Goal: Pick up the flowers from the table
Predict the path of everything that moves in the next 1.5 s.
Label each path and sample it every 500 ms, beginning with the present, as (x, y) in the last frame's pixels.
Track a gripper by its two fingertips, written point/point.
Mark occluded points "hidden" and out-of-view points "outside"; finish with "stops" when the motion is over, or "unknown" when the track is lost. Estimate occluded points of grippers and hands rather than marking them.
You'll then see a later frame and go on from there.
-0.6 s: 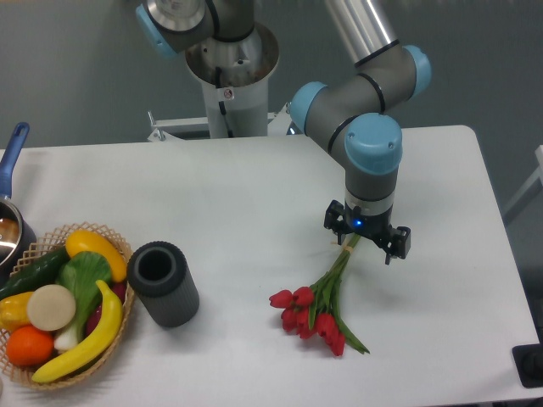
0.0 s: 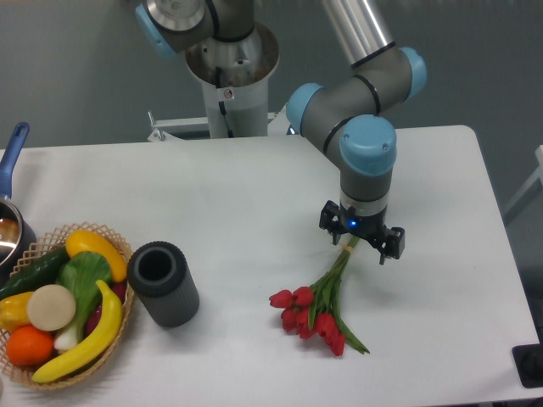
robot gripper: (334, 244)/(382, 264) (322, 251)/(366, 271) (315, 262)/(353, 282) (323, 270)/(340, 279)

